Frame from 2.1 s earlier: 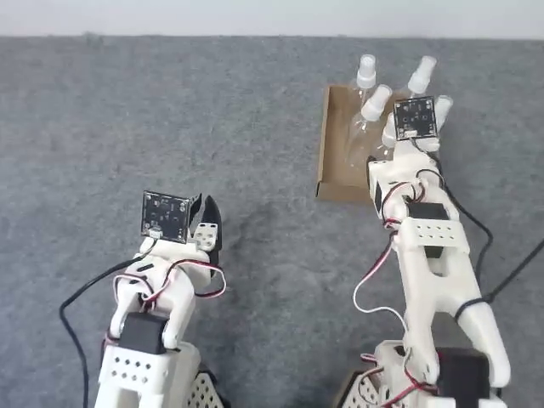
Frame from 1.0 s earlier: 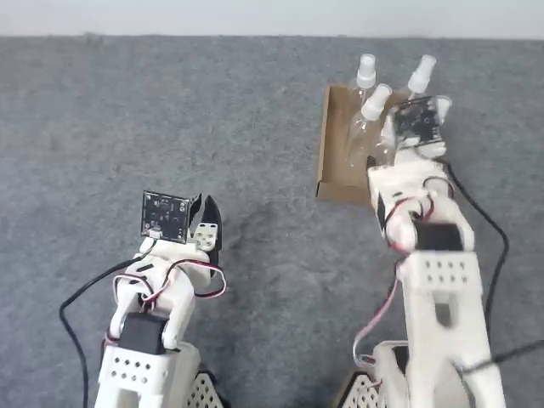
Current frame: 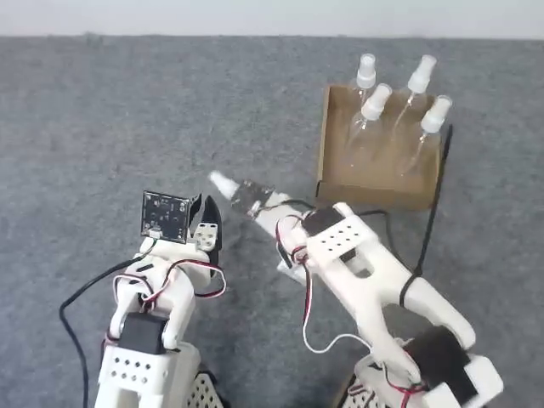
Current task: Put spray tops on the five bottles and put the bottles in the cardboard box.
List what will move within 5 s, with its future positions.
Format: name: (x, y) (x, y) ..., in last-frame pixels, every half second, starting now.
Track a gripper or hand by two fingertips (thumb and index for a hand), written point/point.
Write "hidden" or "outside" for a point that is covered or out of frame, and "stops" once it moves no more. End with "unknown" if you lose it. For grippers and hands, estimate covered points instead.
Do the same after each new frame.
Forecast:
white spray top: (240, 200) (244, 187) (247, 187) stops
clear plastic bottle: (274, 234) (272, 218) (282, 222) (317, 231) (357, 238) hidden hidden (393, 251) stops
right gripper: (280, 255)/(299, 238) (277, 236)/(295, 218) (279, 238)/(302, 219) (313, 247)/(342, 230) (351, 236)/(385, 224) (361, 204)/(398, 194) (355, 172)/(394, 166) (370, 159)/(410, 158) (400, 154)/(432, 157) (404, 149)/(430, 153) (397, 146)/(422, 149)

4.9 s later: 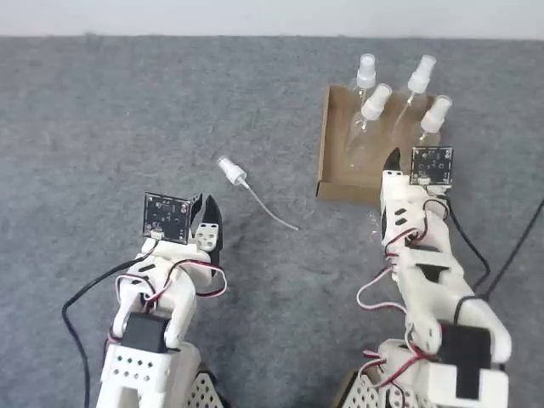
white spray top: (416, 87) (416, 87) (426, 79) (436, 72) (437, 75) (437, 75) (437, 75) (439, 74) (436, 68) (434, 64) (432, 60)
clear plastic bottle: (405, 117) (405, 117) (412, 111) (419, 104) (420, 105) (420, 105) hidden hidden hidden hidden (421, 94)
white spray top: (431, 126) (431, 126) (408, 124) (385, 122) (382, 134) (382, 134) (382, 134) (382, 134) (383, 133) stops
clear plastic bottle: (417, 155) (417, 155) (405, 152) (392, 150) (391, 156) (391, 156) (391, 156) (391, 156) (394, 156) (396, 154) (399, 153)
right gripper: (397, 147)/(422, 150) (398, 141)/(423, 145) (402, 136)/(422, 139) (407, 130)/(420, 132) (415, 133)/(432, 135) (421, 136)/(450, 138) (393, 119)/(422, 119) (394, 121)/(424, 121) (406, 115)/(432, 116) (409, 113)/(434, 116) (411, 112)/(435, 115)

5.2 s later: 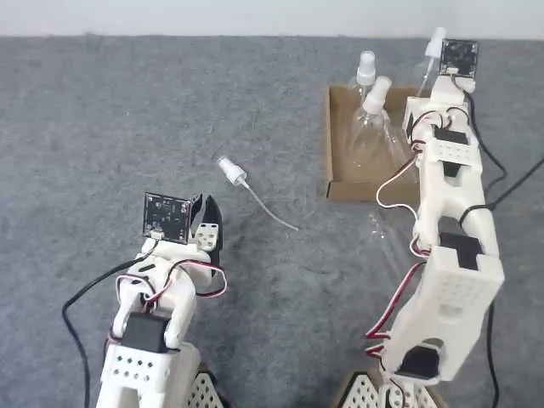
white spray top: (431, 58) (431, 59) (431, 59) (433, 59) (437, 57) (441, 53) (468, 48) (503, 83) (505, 164) (477, 201) (479, 202)
clear plastic bottle: (421, 94) (421, 94) (421, 94) (422, 94) (426, 92) (429, 90) (450, 94) (489, 133) (512, 208) (496, 244) (501, 246)
right gripper: (412, 111)/(436, 115) (409, 107)/(435, 110) (406, 103)/(434, 105) (405, 103)/(432, 106) (409, 102)/(436, 104) (415, 99)/(440, 102) (439, 100)/(465, 104) (478, 136)/(504, 137) (498, 209)/(523, 203) (485, 235)/(513, 225) (479, 215)/(510, 204)

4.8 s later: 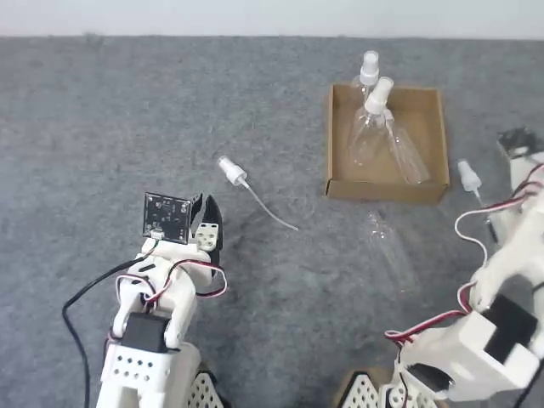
white spray top: (392, 129) (392, 129) (392, 129) (392, 129) (392, 128) (401, 123) (414, 113) (417, 91) (408, 81) stops
clear plastic bottle: (406, 152) (406, 152) (406, 152) (406, 152) (406, 152) (415, 149) (428, 141) (438, 123) (459, 121) (493, 153) (469, 214)
right gripper: (493, 228)/(525, 217) (457, 196)/(487, 185) (421, 165)/(449, 154) (392, 141)/(418, 131) (390, 150)/(415, 139) (399, 149)/(423, 138) (413, 139)/(436, 130) (423, 124)/(447, 115) (444, 122)/(469, 113) (478, 156)/(503, 148) (451, 223)/(479, 215)

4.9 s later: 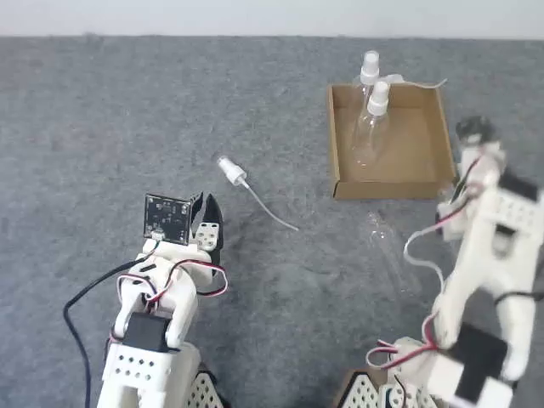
white spray top: (408, 82) (408, 82) (408, 82) (408, 82) (408, 82) (408, 82) (408, 82) (408, 82) (417, 67) hidden (338, 271)
clear plastic bottle: (469, 214) hidden (465, 253) stops
left gripper: (203, 191)/(210, 193) (186, 187)/(196, 188) (163, 197)/(171, 198) (151, 223)/(159, 222) (152, 248)/(160, 246) (155, 262)/(162, 260) stops
right gripper: (453, 219)/(480, 211) (445, 240)/(474, 231) (433, 268)/(455, 263) (428, 285)/(441, 283) (427, 293)/(436, 291) stops
human hand: outside outside outside outside outside outside outside outside (414, 66)/(416, 51) (355, 173)/(363, 154) (327, 263)/(342, 250)

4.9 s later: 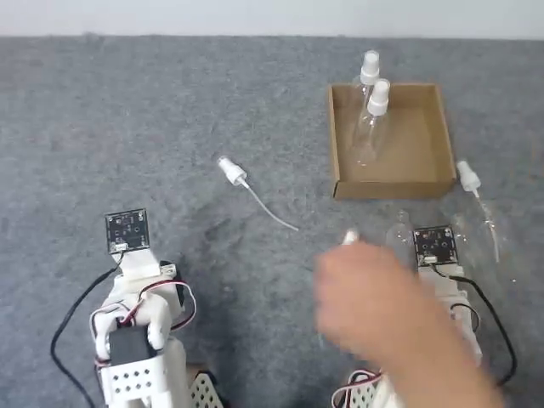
white spray top: (340, 272) (330, 269) (324, 268) stops

